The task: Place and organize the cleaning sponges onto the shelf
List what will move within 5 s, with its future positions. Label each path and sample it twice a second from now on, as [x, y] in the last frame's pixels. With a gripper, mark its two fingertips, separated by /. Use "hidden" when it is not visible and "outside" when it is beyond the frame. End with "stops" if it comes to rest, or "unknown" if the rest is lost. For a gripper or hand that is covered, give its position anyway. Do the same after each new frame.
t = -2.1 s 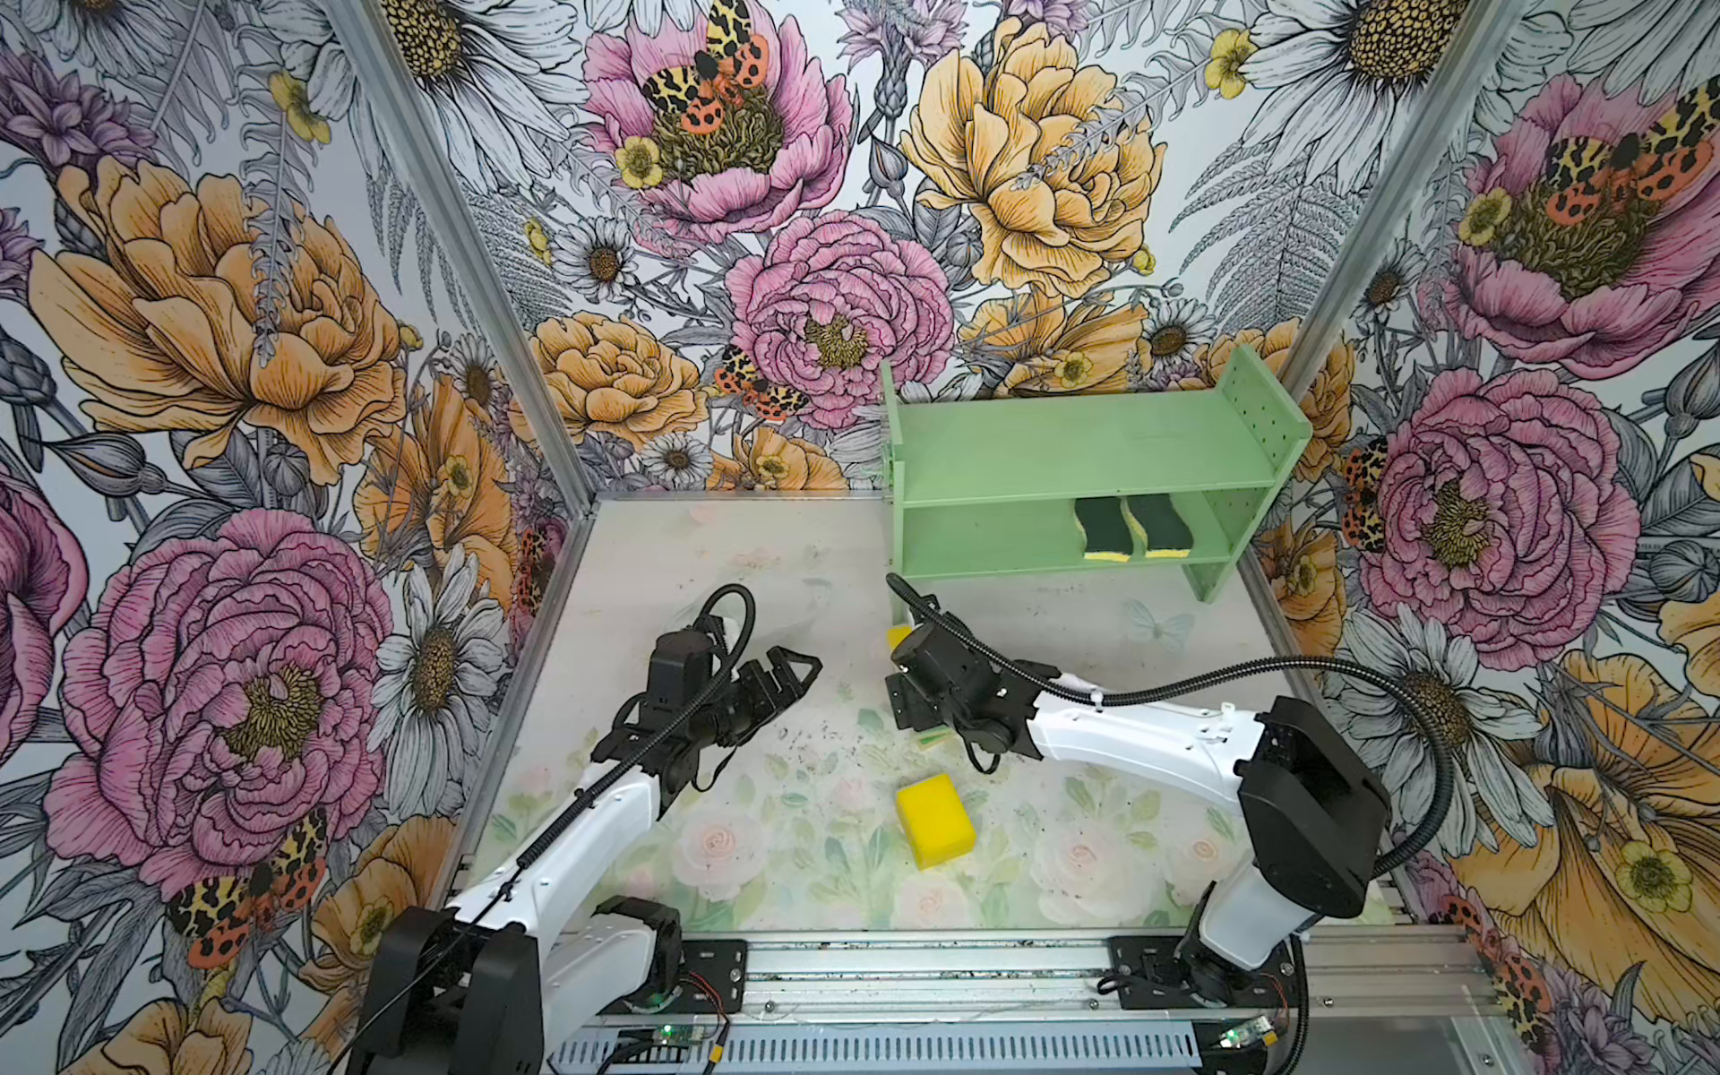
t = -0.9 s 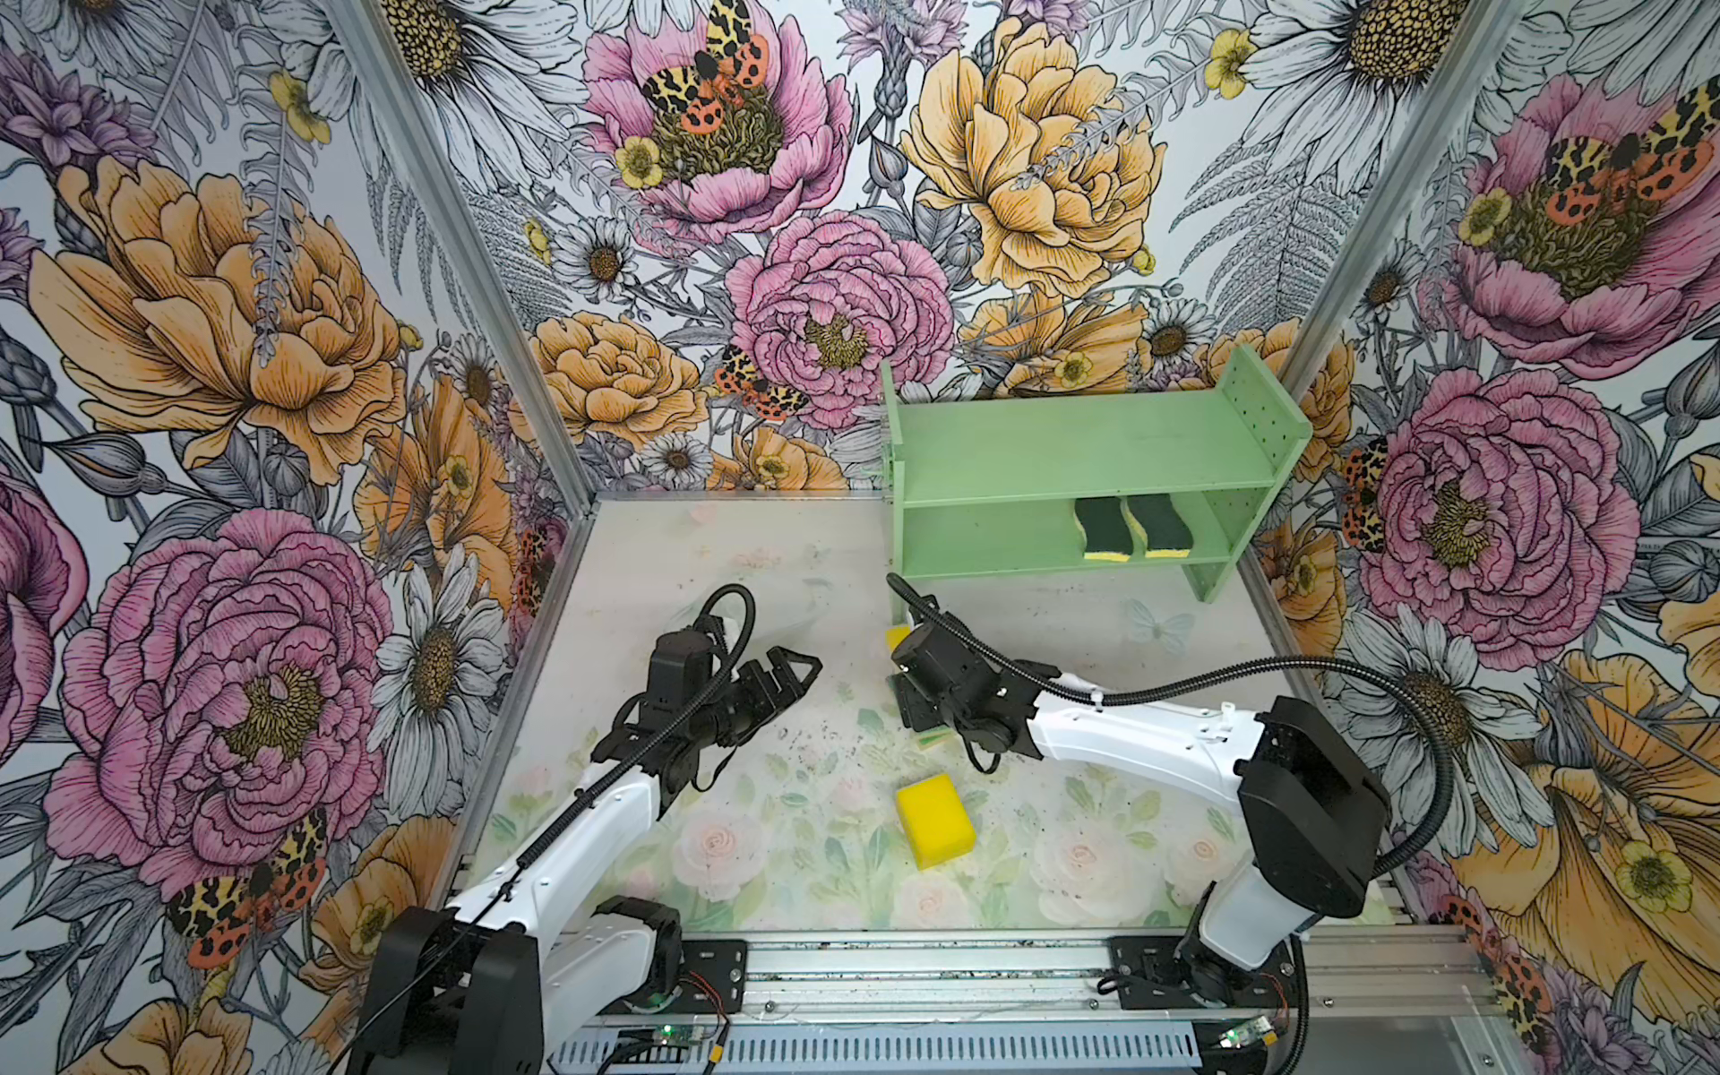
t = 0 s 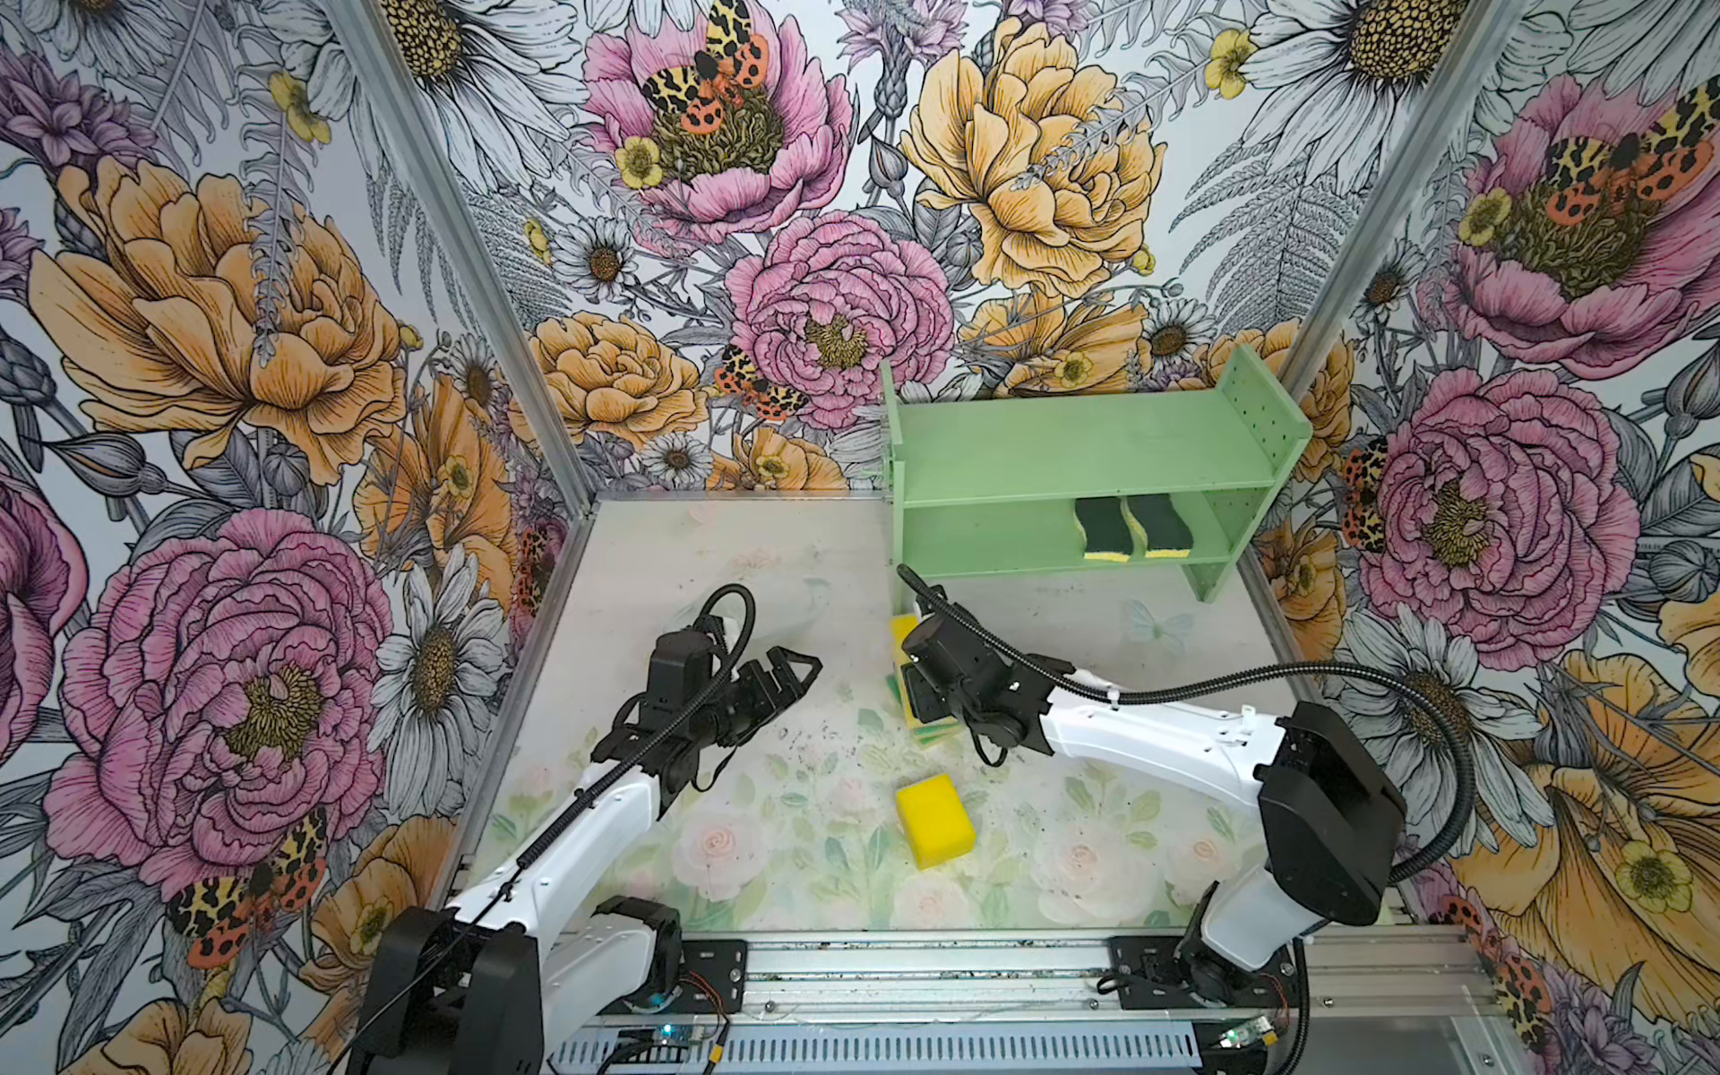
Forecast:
yellow sponge: [919, 653] [957, 621] [1010, 572] [1030, 541] [1032, 531] stops
robot's right gripper: [912, 674]/[954, 662] [951, 646]/[994, 637] [1001, 603]/[1043, 599] [1021, 568]/[1061, 565] [1025, 560]/[1063, 557] [1023, 549]/[1061, 547] stops

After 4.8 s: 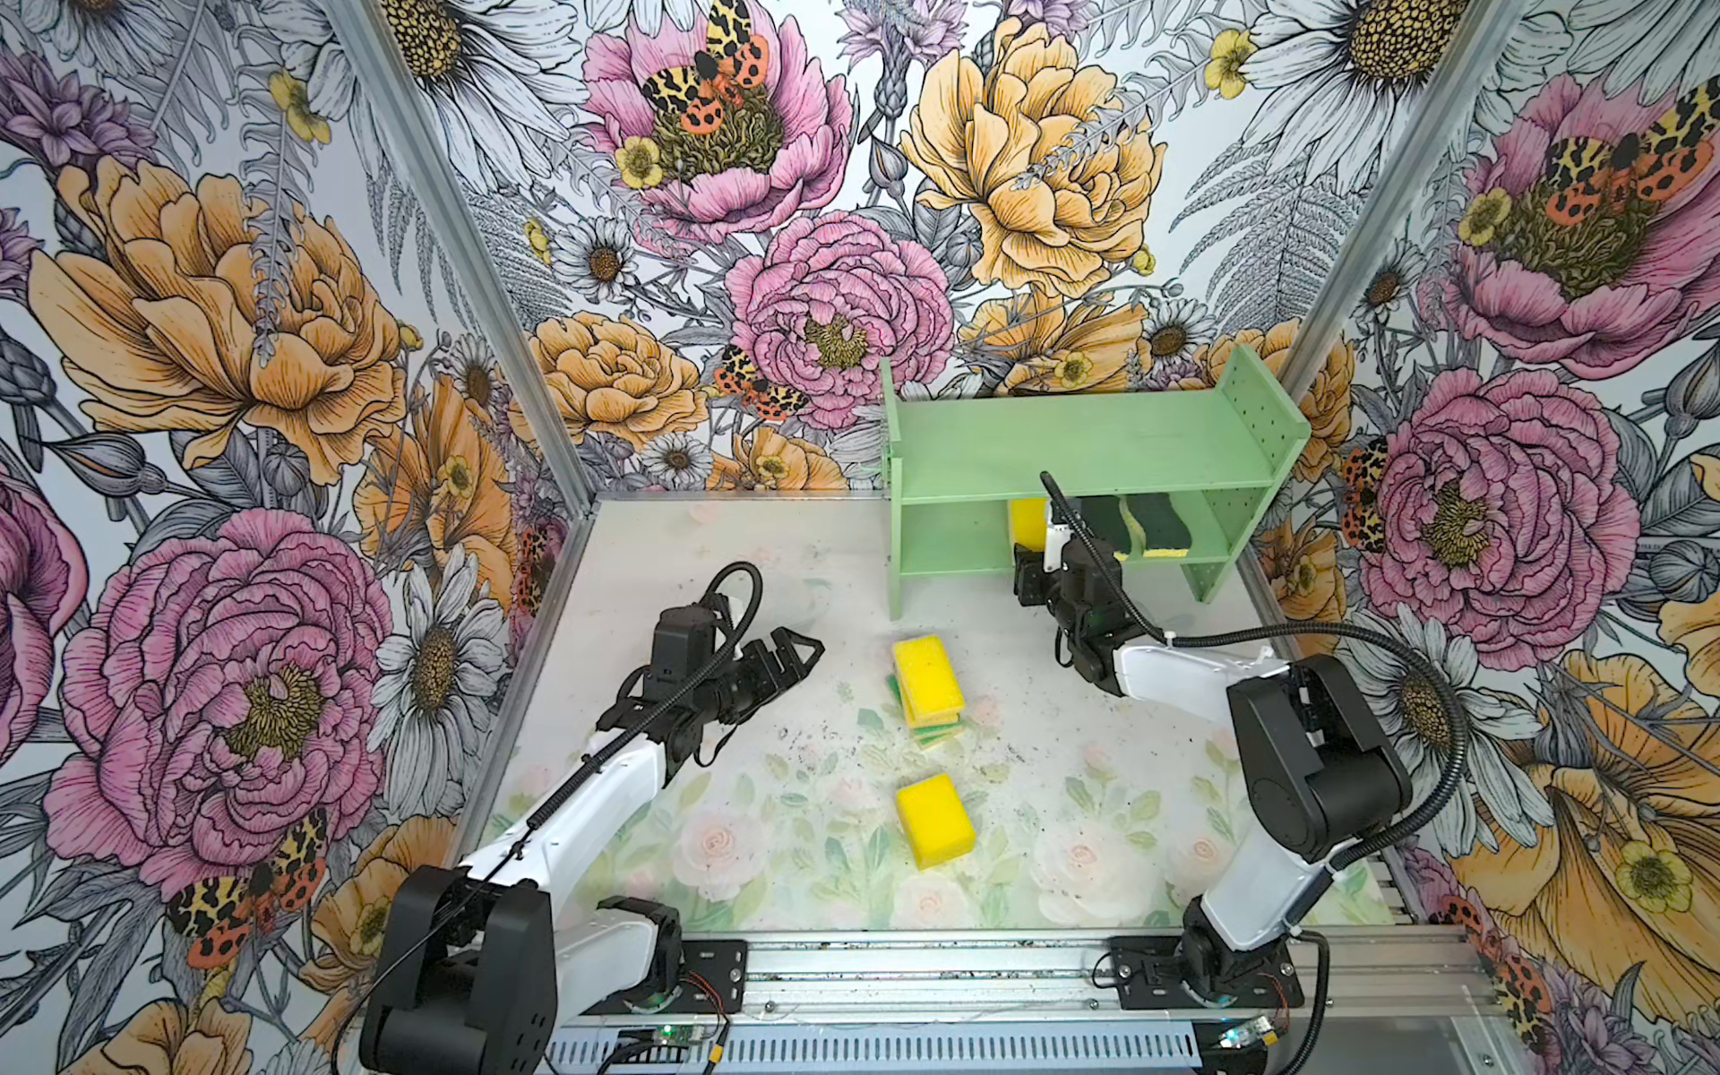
robot's right gripper: [1019, 547]/[1057, 544] [1016, 547]/[1055, 544] [1011, 548]/[1055, 544] [1006, 553]/[1055, 548] [1014, 552]/[1071, 547] [1018, 562]/[1082, 549] [1016, 590]/[1075, 572] [964, 660]/[1022, 650] [923, 702]/[987, 689] [909, 706]/[975, 690] [901, 710]/[965, 693]

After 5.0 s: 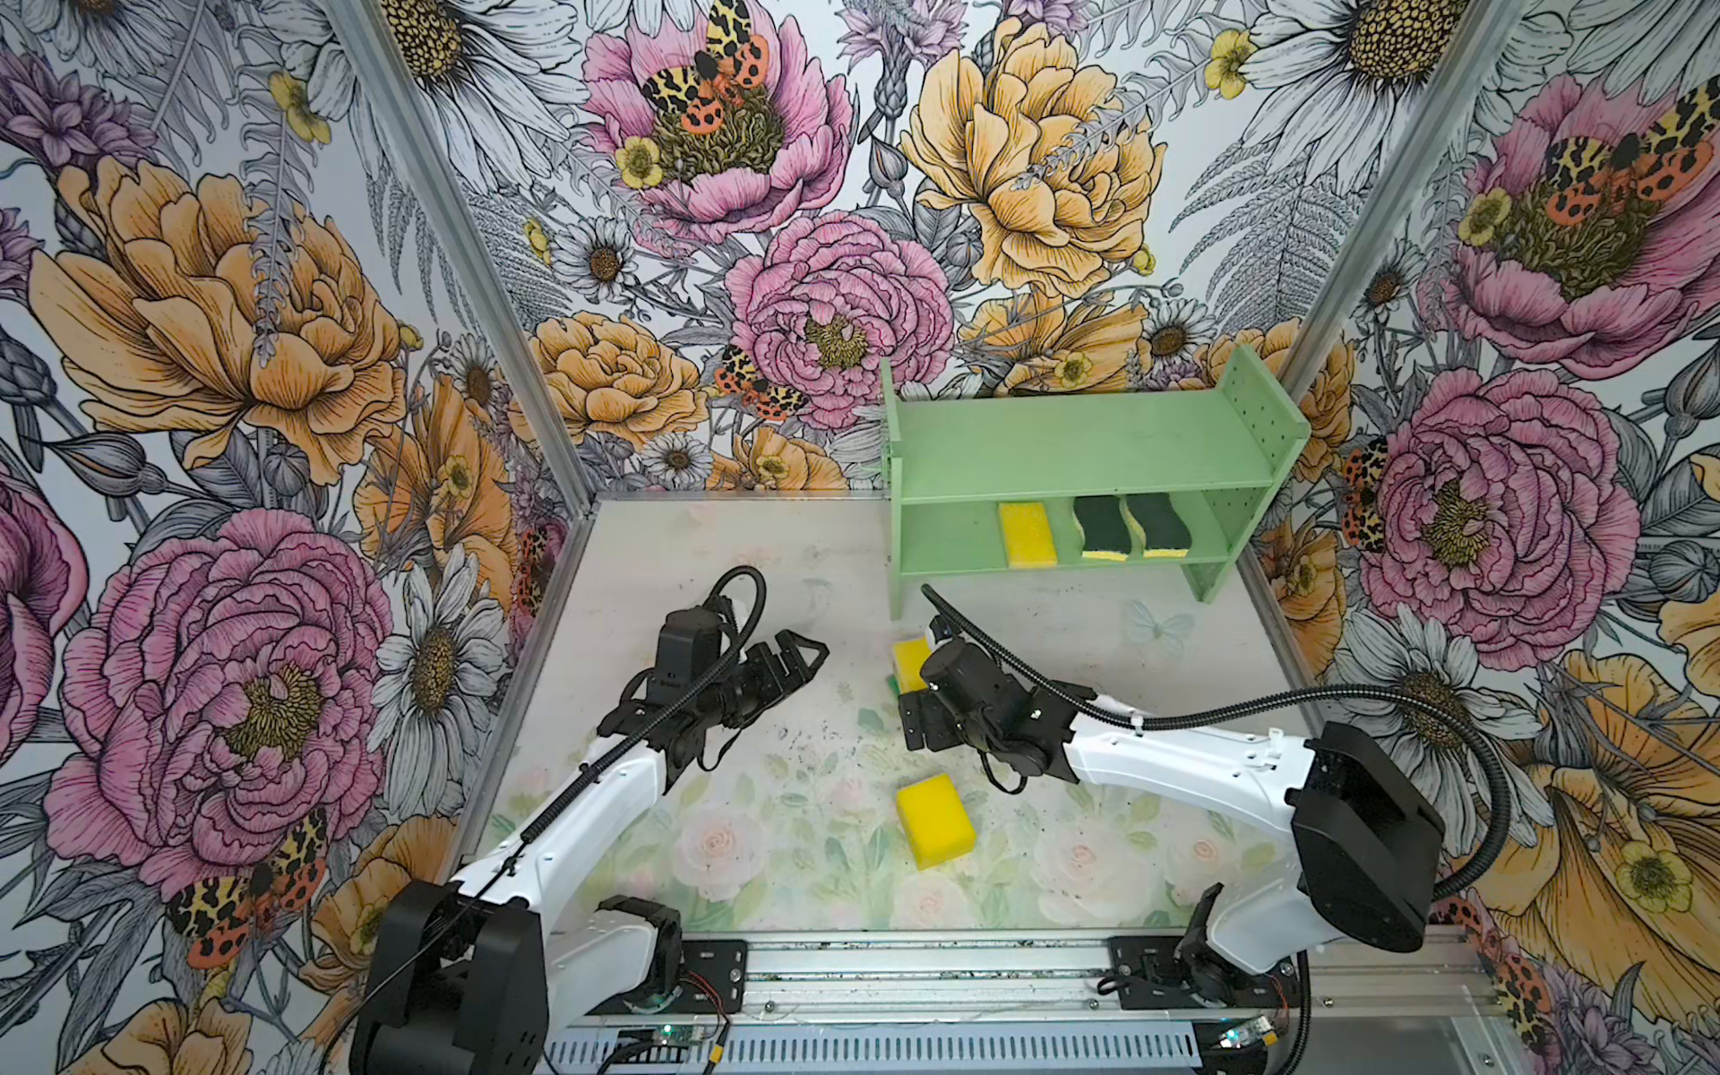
yellow sponge: [924, 677] [924, 677] [924, 677] [924, 677] [924, 677] [924, 677] [923, 677] [926, 664] [936, 638] [975, 582] [976, 553]
robot's right gripper: [901, 710]/[965, 693] [897, 707]/[958, 690] [903, 706]/[964, 689] [904, 707]/[963, 690] [906, 708]/[958, 692] [907, 708]/[955, 692] [906, 710]/[958, 693] [915, 706]/[953, 691] [931, 677]/[970, 665] [980, 613]/[1019, 607] [966, 595]/[1002, 588]

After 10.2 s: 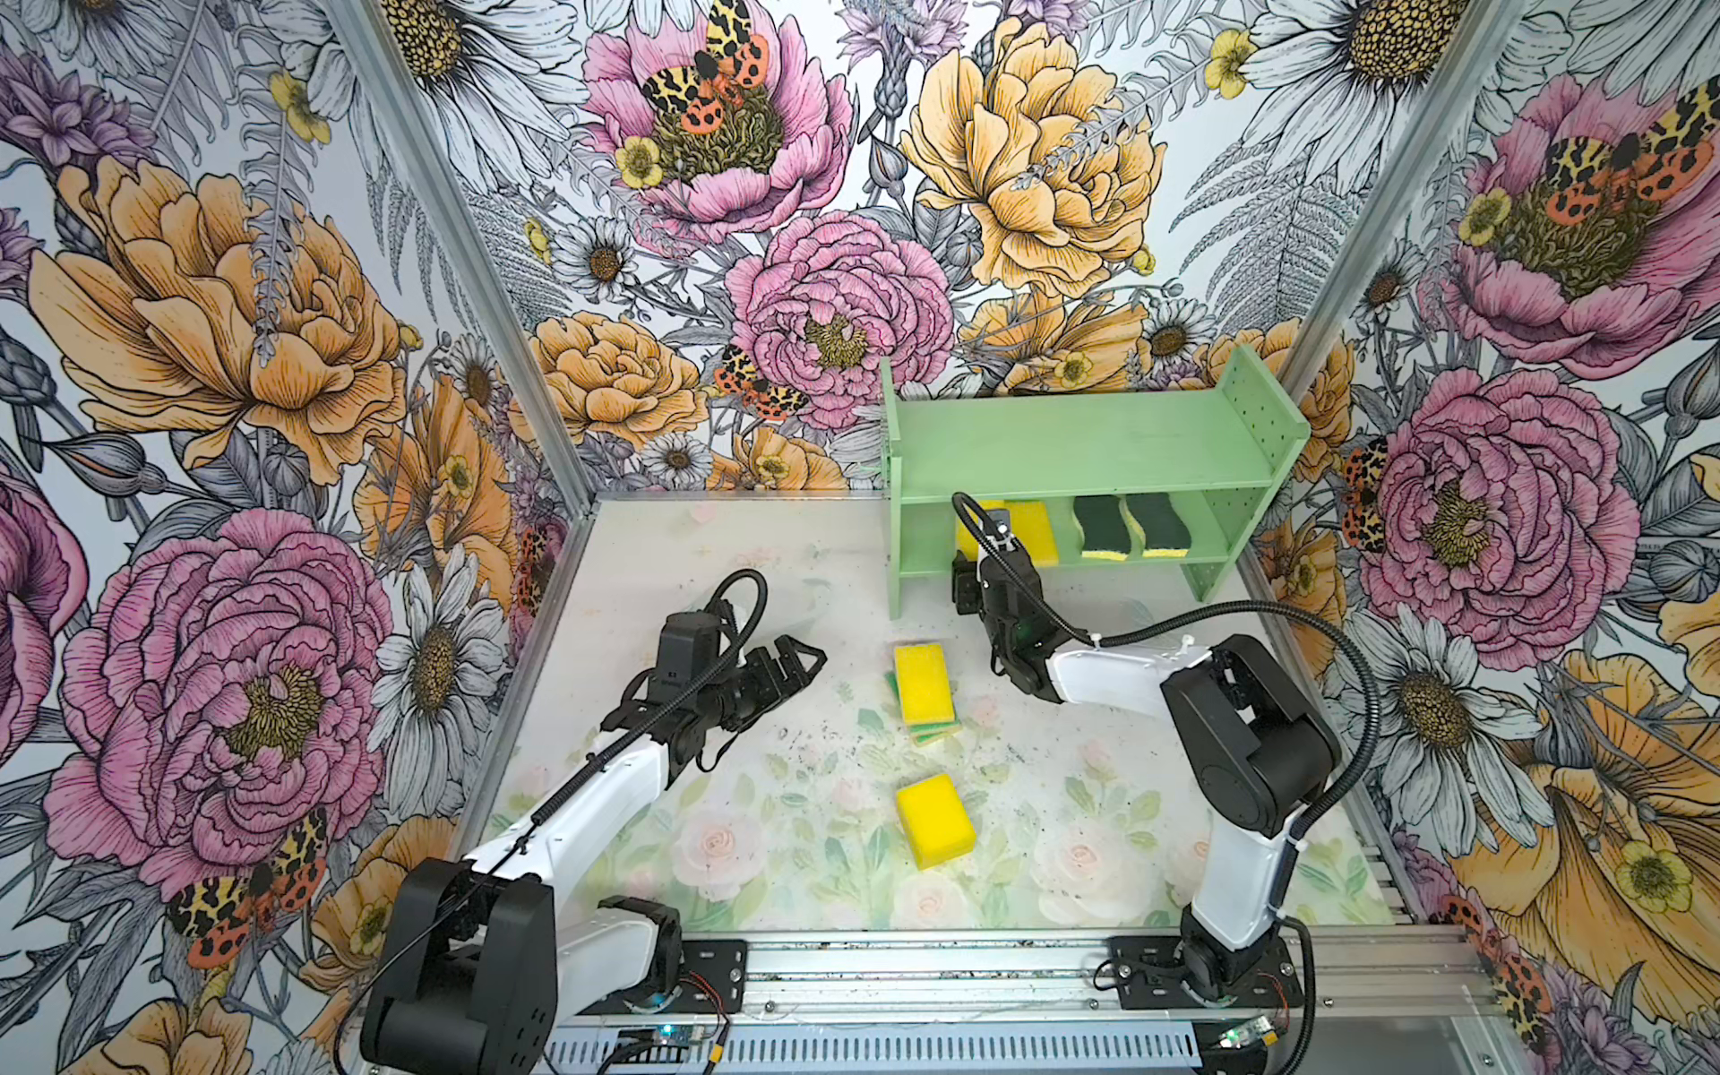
robot's right gripper: [959, 555]/[999, 551] [959, 555]/[1000, 551] [959, 556]/[1000, 550] [958, 560]/[1003, 553] [957, 563]/[1007, 555] [963, 564]/[1018, 554] [979, 583]/[1044, 564] [1004, 591]/[1070, 587] [954, 655]/[1019, 650] [945, 678]/[1013, 675] [920, 696]/[989, 690]

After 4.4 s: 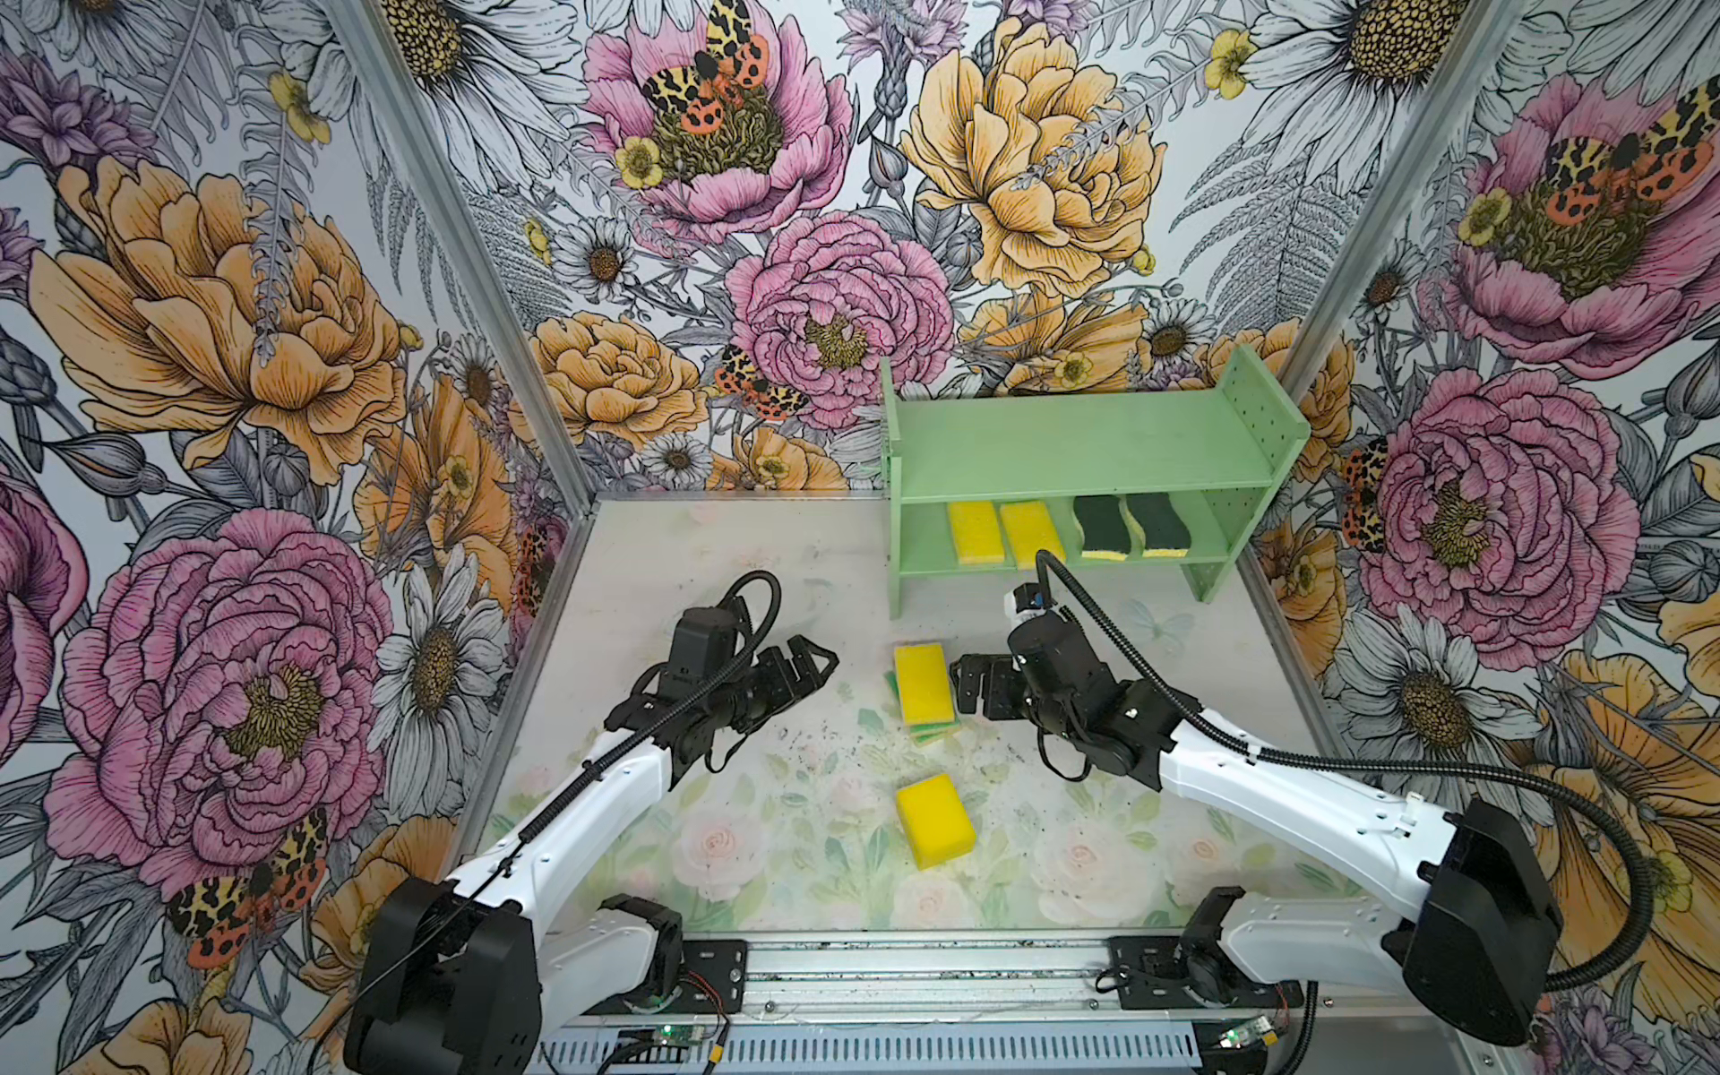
robot's right gripper: [951, 670]/[1019, 669] [922, 694]/[990, 688] [903, 702]/[972, 694] [894, 704]/[959, 695] [896, 702]/[954, 693] [898, 702]/[953, 694] [900, 707]/[952, 699] [909, 707]/[951, 700] [914, 704]/[953, 698] [918, 696]/[953, 691] [920, 687]/[954, 683]

